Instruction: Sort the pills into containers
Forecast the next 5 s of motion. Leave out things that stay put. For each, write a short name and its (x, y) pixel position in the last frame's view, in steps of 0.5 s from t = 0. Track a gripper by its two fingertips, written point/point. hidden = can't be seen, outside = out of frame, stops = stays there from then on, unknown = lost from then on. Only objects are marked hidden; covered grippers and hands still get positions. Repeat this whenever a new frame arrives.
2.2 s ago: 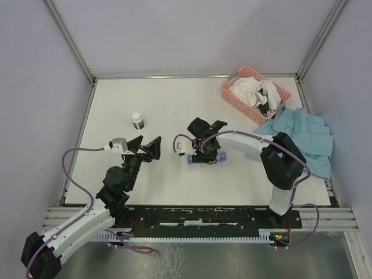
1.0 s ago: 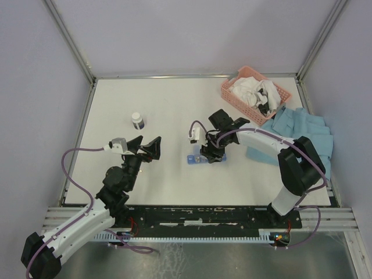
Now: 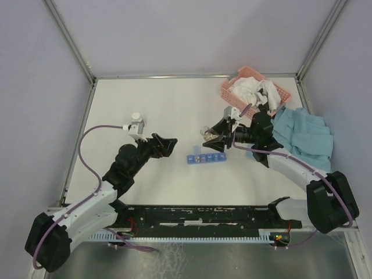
clear pill bottle: (209, 134) (213, 129) (221, 128) (214, 133) (211, 139) (208, 143) stops
robot's left gripper: (162, 139)/(176, 139) (167, 141)/(179, 140) (151, 146)/(165, 144) (140, 150)/(156, 145) (136, 152)/(152, 147) (139, 157)/(151, 153) (141, 155)/(150, 152) stops
robot's right gripper: (203, 144)/(205, 133) (205, 138)/(206, 126) (211, 138)/(211, 124) (206, 142)/(206, 129) (204, 152)/(203, 139) (204, 154)/(203, 142) stops

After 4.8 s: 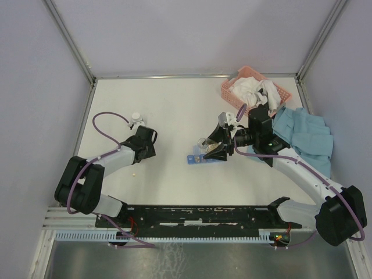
orange bottle cap: hidden hidden hidden (189, 148) (198, 143) (199, 144) (201, 145) (202, 145) (204, 146) (203, 144) (200, 140)
robot's left gripper: (141, 154)/(150, 152) (142, 154)/(150, 152) (162, 147)/(168, 145) (187, 144)/(189, 144) (198, 140)/(200, 140) (197, 141)/(201, 140) (198, 141)/(202, 141) (200, 142)/(204, 142) (202, 143)/(207, 143) (204, 141)/(208, 143) (202, 135)/(208, 144)

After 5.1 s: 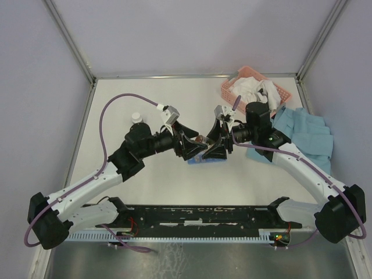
robot's left gripper: (199, 133)/(207, 145) (181, 136)/(191, 147) (181, 137)/(191, 131) (190, 138)/(199, 130) (196, 139)/(205, 132) (197, 140)/(205, 134) (199, 139)/(205, 135) (200, 139)/(205, 136) (201, 139)/(207, 142) (198, 135)/(202, 141) (185, 128)/(195, 139)
robot's right gripper: (202, 156)/(200, 145) (203, 156)/(202, 143) (206, 153)/(206, 139) (206, 150)/(207, 137) (206, 150)/(207, 137) (206, 150)/(207, 137) (206, 150)/(207, 137) (206, 150)/(208, 137) (205, 156)/(205, 143) stops

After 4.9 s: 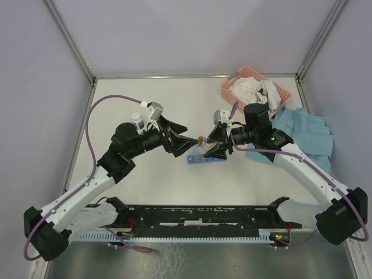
robot's left gripper: (187, 128)/(197, 139) (182, 141)/(189, 137) (194, 139)/(203, 129) (198, 141)/(208, 132) (201, 141)/(208, 134) (203, 141)/(208, 137) (203, 142)/(209, 146) (197, 139)/(206, 150) (184, 139)/(193, 146) (194, 139)/(206, 132) (199, 142)/(208, 135)
robot's right gripper: (204, 155)/(203, 142) (210, 150)/(211, 136) (211, 147)/(212, 133) (210, 147)/(211, 133) (210, 147)/(211, 133) (210, 148)/(211, 134) (207, 156)/(208, 144) (203, 158)/(202, 146) (205, 155)/(204, 142) (207, 152)/(207, 139) (207, 150)/(208, 137)

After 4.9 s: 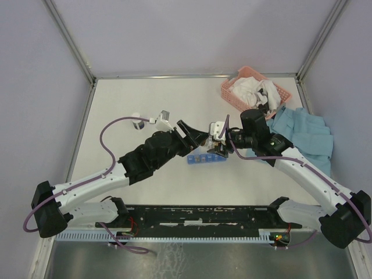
clear pill bottle: (210, 142) (210, 142) (210, 143) (208, 146) (206, 146) (206, 147) (206, 147) (206, 147) (205, 146) (191, 146) (147, 146)
robot's left gripper: (198, 141)/(208, 134) (201, 142)/(208, 137) (204, 141)/(209, 139) (202, 146)/(207, 152) (191, 147)/(200, 162) (193, 139)/(205, 141) (199, 140)/(208, 139) (203, 142)/(208, 141) (200, 141)/(206, 140) (182, 140)/(189, 139) (137, 139)/(144, 136)
robot's right gripper: (207, 151)/(208, 137) (207, 150)/(209, 137) (207, 151)/(209, 138) (205, 158)/(205, 146) (203, 158)/(202, 146) (203, 157)/(203, 144) (203, 156)/(203, 144) (204, 156)/(204, 144) (203, 159)/(204, 139) stops

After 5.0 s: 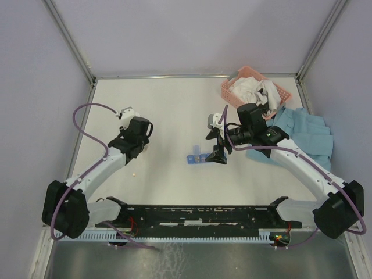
clear pill bottle: (142, 146) (135, 145) (135, 144) hidden hidden (131, 135) hidden hidden hidden (131, 135) (131, 135)
robot's left gripper: (134, 139)/(141, 136) (127, 137)/(134, 133) (125, 134)/(138, 128) (160, 134)/(169, 133) (172, 140)/(180, 139) (178, 140)/(184, 139) (183, 142)/(187, 141) (189, 143)/(192, 142) (191, 144)/(193, 144) (195, 148)/(197, 148) (196, 151)/(197, 151)
robot's right gripper: (205, 159)/(206, 139) (205, 159)/(206, 139) (205, 162)/(204, 140) (212, 166)/(208, 146) (218, 166)/(216, 149) (217, 166)/(215, 151) (215, 165)/(213, 153) stops

